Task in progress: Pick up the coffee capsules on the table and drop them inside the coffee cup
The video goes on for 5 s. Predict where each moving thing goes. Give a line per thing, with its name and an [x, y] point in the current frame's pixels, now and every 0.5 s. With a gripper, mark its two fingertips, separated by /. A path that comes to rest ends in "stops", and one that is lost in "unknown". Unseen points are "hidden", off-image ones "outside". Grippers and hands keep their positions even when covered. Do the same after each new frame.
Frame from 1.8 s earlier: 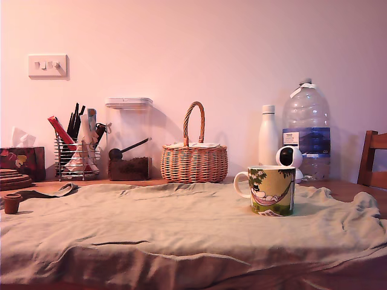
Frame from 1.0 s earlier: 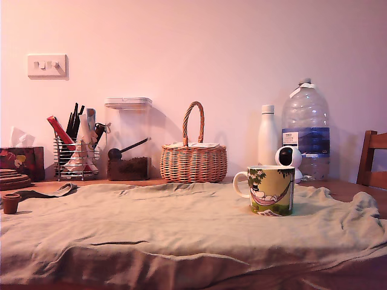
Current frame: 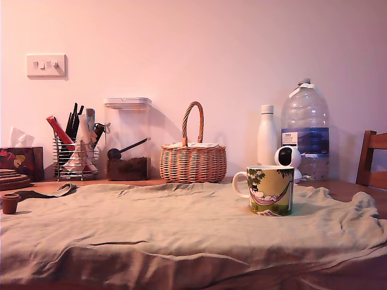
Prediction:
gripper: outside outside outside outside outside outside outside/[1, 187] outside/[16, 195] outside/[16, 204] outside/[24, 201] [4, 208]/[21, 207]

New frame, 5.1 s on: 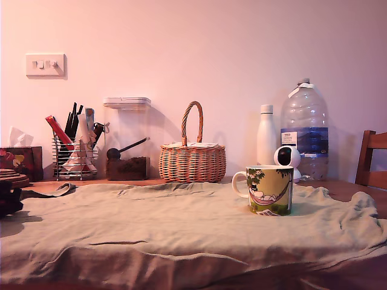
brown coffee capsule: [10, 204] [18, 198] [34, 172] [71, 147] [113, 126] [160, 120] [163, 120] [180, 96] [202, 79] [228, 99] [256, 115]
gripper: [6, 207]/[19, 207] [20, 201]/[29, 200] [38, 178]/[46, 177] [72, 146]/[79, 144] [118, 133]/[124, 131] [162, 126]/[170, 124] [166, 127]/[174, 124] [181, 102]/[189, 99] [209, 84]/[217, 80] [229, 99]/[237, 96] [258, 122]/[266, 119]

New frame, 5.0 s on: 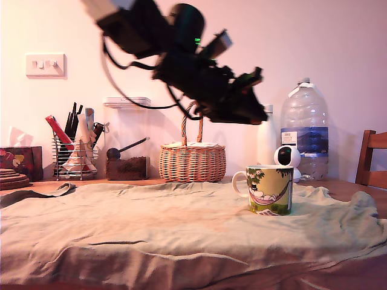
brown coffee capsule: [256, 115] [264, 138] [267, 149] [267, 150] hidden hidden hidden hidden hidden hidden hidden
gripper: [258, 122]/[266, 119] [266, 149]/[275, 146] [269, 157]/[278, 154] [269, 158]/[278, 156] [263, 162]/[282, 156] [265, 166]/[276, 163] [268, 142]/[268, 142] [244, 124]/[244, 124] [201, 118]/[201, 118] [146, 113]/[146, 113] [103, 138]/[103, 138]

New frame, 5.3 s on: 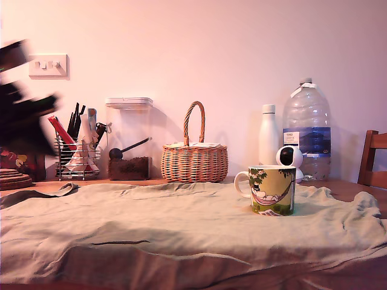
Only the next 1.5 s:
gripper: [59, 154]/[59, 154] [7, 158]/[7, 158] outside outside

